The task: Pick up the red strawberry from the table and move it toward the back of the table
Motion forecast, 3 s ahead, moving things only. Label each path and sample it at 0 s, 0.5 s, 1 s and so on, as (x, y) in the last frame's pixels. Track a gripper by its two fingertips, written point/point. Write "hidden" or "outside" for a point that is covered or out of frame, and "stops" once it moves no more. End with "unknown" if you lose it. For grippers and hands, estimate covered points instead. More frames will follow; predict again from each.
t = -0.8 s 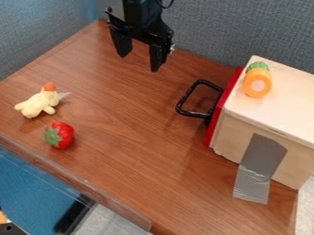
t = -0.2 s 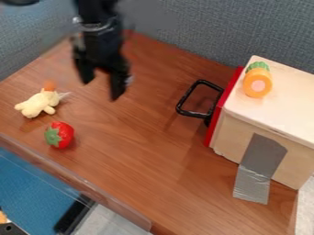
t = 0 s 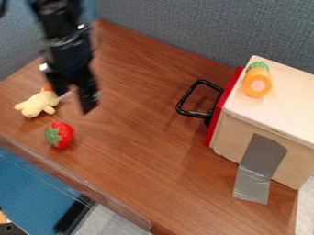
red toy strawberry: (59, 135) (59, 135) (61, 135) (74, 105) (90, 66) (89, 62) (89, 67)
black robot gripper: (61, 95)/(86, 112) (51, 120)/(75, 137) (47, 137)/(69, 152) (62, 109)/(84, 121) (78, 71)/(100, 80) (77, 66)/(99, 74) (75, 69)/(97, 79)

